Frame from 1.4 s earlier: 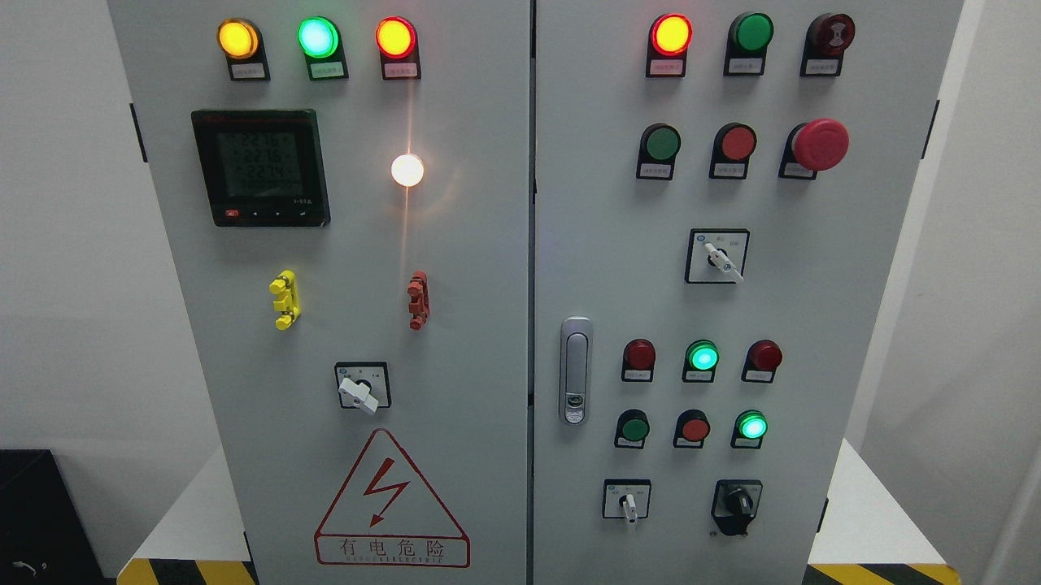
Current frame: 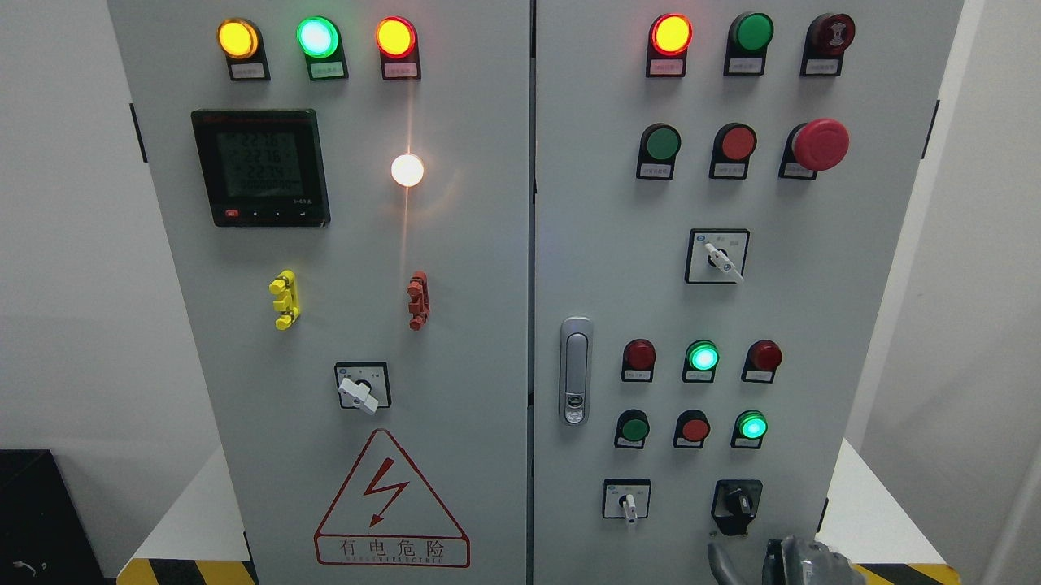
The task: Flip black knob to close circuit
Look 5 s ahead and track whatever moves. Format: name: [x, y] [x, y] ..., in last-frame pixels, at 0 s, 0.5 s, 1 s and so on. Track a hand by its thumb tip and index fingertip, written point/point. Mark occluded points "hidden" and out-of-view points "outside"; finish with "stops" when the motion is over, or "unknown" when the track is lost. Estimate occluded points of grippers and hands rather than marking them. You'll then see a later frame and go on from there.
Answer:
right robot hand: [711, 546]/[773, 549] [714, 536]/[777, 543] [718, 526]/[779, 530] [721, 524]/[784, 525] [724, 522]/[789, 520] [726, 523]/[794, 522] [729, 525]/[796, 523] [732, 525]/[799, 521] [736, 522]/[802, 518] stops

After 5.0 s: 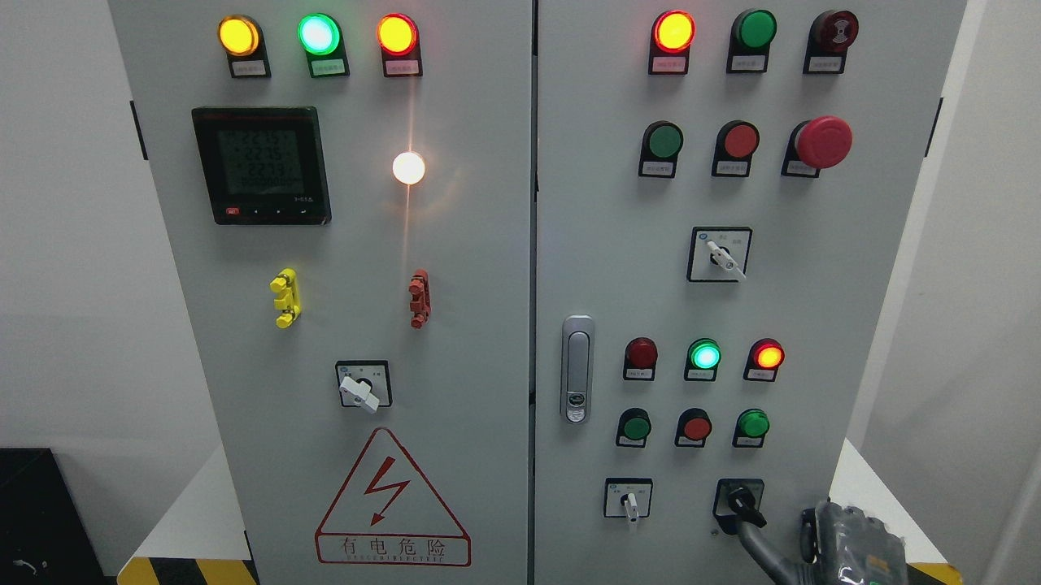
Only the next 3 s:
right robot hand: [743, 523]/[808, 517] [742, 523]/[806, 516] [734, 522]/[798, 517] [720, 529]/[784, 527] [706, 566]/[771, 562] outside outside

